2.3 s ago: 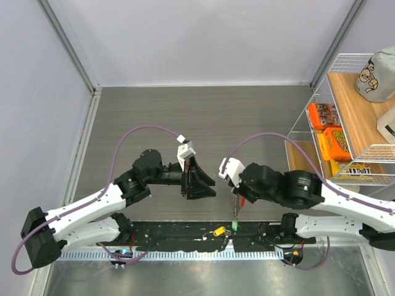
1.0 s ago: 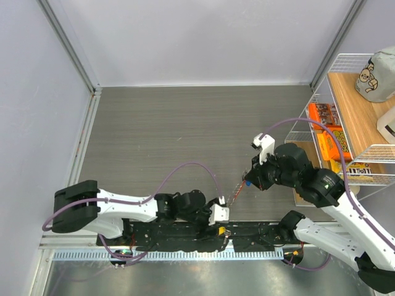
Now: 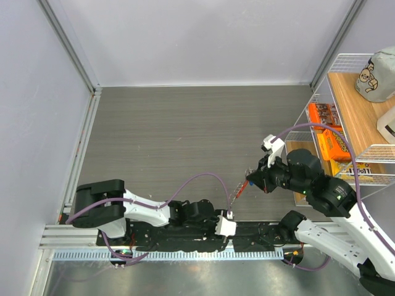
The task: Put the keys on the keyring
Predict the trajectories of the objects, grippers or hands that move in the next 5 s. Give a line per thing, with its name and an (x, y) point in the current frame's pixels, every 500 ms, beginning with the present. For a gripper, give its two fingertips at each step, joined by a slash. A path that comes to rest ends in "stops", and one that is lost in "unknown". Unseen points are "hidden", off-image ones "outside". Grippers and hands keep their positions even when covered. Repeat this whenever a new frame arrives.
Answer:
large keyring with red handle: (241, 189) (242, 188) (243, 188) (243, 189) (241, 191) (238, 193) (231, 200) (223, 202) (219, 196) (218, 201) (219, 215)
key with yellow tag: hidden hidden hidden (220, 236) (217, 216) (214, 195) (208, 192) (207, 196) (212, 199) (212, 201) (212, 210)
robot's left gripper: (226, 221)/(224, 232) (229, 223)/(227, 231) (229, 227)/(228, 232) (229, 229)/(229, 229) (232, 210)/(232, 210) (216, 189)/(216, 189) (204, 184)/(204, 184) (208, 194)/(208, 194) (213, 194)/(213, 194) (213, 194)/(213, 194) (214, 207)/(214, 207)
robot's right gripper: (248, 177)/(248, 177) (249, 177)/(249, 177) (249, 178)/(249, 178) (249, 178)/(249, 178) (248, 179)/(248, 179) (244, 182)/(244, 182) (233, 192)/(233, 192) (224, 189)/(224, 189) (222, 188)/(221, 188) (223, 199)/(223, 199) (219, 209)/(219, 209)

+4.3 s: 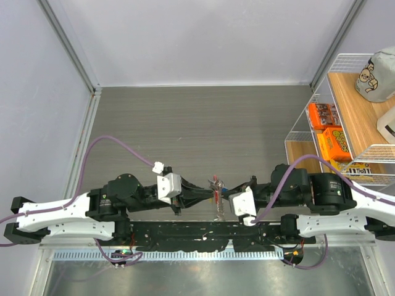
large keyring with red handle: (218, 196) (219, 210) (220, 222) (218, 224) (217, 227) (218, 227) (219, 228) (219, 228) (218, 227) (218, 226) (217, 222)
key with yellow tag: (212, 198) (212, 207) (212, 215) (211, 218) (207, 220) (208, 220) (208, 221) (208, 221) (208, 221) (210, 221) (210, 216)
robot's left gripper: (213, 193)/(213, 193) (214, 203)/(214, 203) (214, 211)/(214, 211) (214, 215)/(214, 215) (212, 217)/(212, 217) (211, 218)/(211, 218) (212, 217)/(212, 217) (211, 217)/(211, 217) (212, 220)/(212, 220) stops
robot's right gripper: (222, 195)/(222, 194) (221, 206)/(221, 206) (219, 214)/(219, 213) (218, 216)/(217, 215) (214, 217)/(214, 217) (215, 217)/(215, 217) (218, 220)/(217, 220) (217, 221)/(217, 221) (214, 220)/(214, 219) (214, 219)/(214, 218) (216, 214)/(216, 214)

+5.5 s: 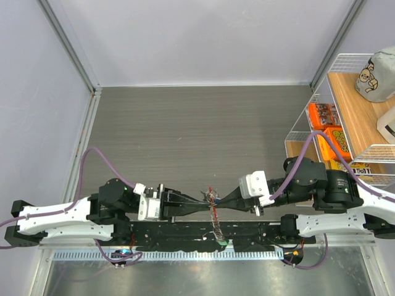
large keyring with red handle: (214, 213) (213, 204) (215, 199) (207, 199) (208, 202) (209, 202) (213, 200) (213, 204) (210, 213) (209, 212) (205, 210)
key with yellow tag: (210, 206) (211, 197) (214, 191) (206, 192) (206, 193) (206, 195) (209, 195) (211, 198) (211, 205) (208, 205) (201, 206)
robot's left gripper: (211, 207)/(211, 208) (205, 193)/(206, 202) (200, 183)/(201, 195) (208, 187)/(209, 201) (209, 193)/(209, 197) (210, 194)/(210, 194) (210, 189)/(210, 189) (209, 198)/(209, 198) (212, 205)/(212, 205) (209, 204)/(209, 204) (204, 202)/(204, 202)
robot's right gripper: (214, 204)/(214, 203) (212, 194)/(212, 194) (216, 188)/(216, 188) (209, 189)/(209, 189) (209, 193)/(209, 192) (209, 194)/(209, 193) (213, 198)/(213, 187) (241, 185)/(242, 172) (222, 204)/(220, 194) (218, 207)/(217, 198) (208, 206)/(207, 199)

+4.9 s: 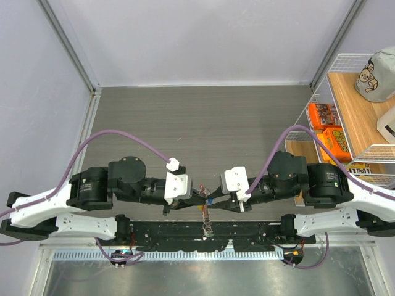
large keyring with red handle: (206, 210) (204, 209) (203, 210) (205, 209) (207, 201) (207, 203) (207, 211) (205, 213) (202, 215) (201, 216) (206, 212)
key with yellow tag: (201, 207) (201, 206) (201, 206) (200, 199) (203, 189) (203, 191) (200, 197) (201, 199) (198, 205) (198, 213) (203, 206)
robot's left gripper: (204, 202)/(204, 202) (202, 201)/(202, 201) (202, 201)/(202, 201) (202, 199)/(202, 201) (198, 190)/(198, 196) (196, 183)/(197, 195) (204, 192)/(203, 206) (196, 195)/(196, 208) (199, 198)/(198, 210) (200, 207)/(200, 208) (201, 207)/(201, 207)
robot's right gripper: (208, 207)/(207, 199) (207, 206)/(206, 199) (205, 202)/(205, 201) (205, 199)/(205, 198) (210, 191)/(210, 191) (210, 193)/(210, 192) (208, 200)/(208, 200) (209, 202)/(209, 202) (205, 207)/(205, 206) (205, 207)/(204, 207) (210, 199)/(210, 199)

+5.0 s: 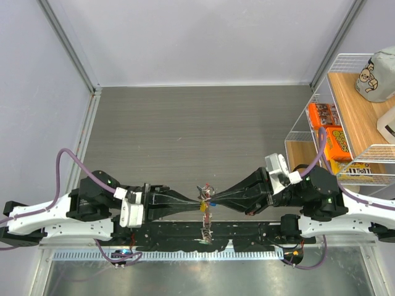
large keyring with red handle: (207, 212) (207, 201) (207, 209) (208, 212) (208, 214) (207, 214) (207, 208) (211, 199) (210, 190) (214, 184) (216, 179)
key with yellow tag: (203, 205) (203, 188) (203, 196) (203, 202) (203, 205) (203, 204) (204, 198) (206, 193) (207, 182) (212, 175) (217, 168)
robot's left gripper: (201, 207)/(201, 207) (202, 206)/(202, 207) (192, 195)/(192, 208) (200, 197)/(199, 208) (202, 201)/(201, 208) (202, 204)/(202, 204) (202, 201)/(202, 201) (206, 195)/(206, 195) (205, 191)/(205, 192) (180, 172)/(185, 197) (171, 166)/(180, 186)
robot's right gripper: (211, 197)/(211, 197) (211, 188)/(211, 187) (211, 197)/(211, 196) (208, 201)/(208, 201) (208, 201)/(208, 201) (208, 201)/(208, 201) (209, 191)/(209, 190) (211, 182)/(211, 182) (214, 178)/(214, 178) (215, 168)/(215, 168) (218, 167)/(218, 167)

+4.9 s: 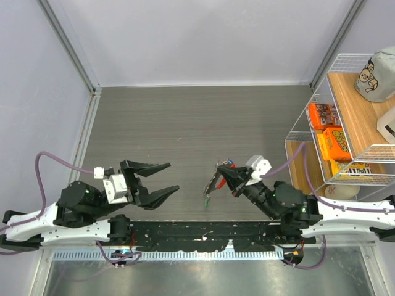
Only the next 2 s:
large keyring with red handle: (217, 179) (205, 178) (198, 175) stops
key with yellow tag: (217, 168) hidden (196, 163) stops
robot's left gripper: (171, 166)/(179, 186) (171, 171)/(180, 189) (169, 171)/(179, 188) (170, 166)/(186, 187) (172, 156)/(190, 179)
robot's right gripper: (218, 167)/(218, 167) (213, 164)/(213, 164) (199, 154)/(202, 153) (197, 139)/(215, 131) (223, 129)/(245, 120)

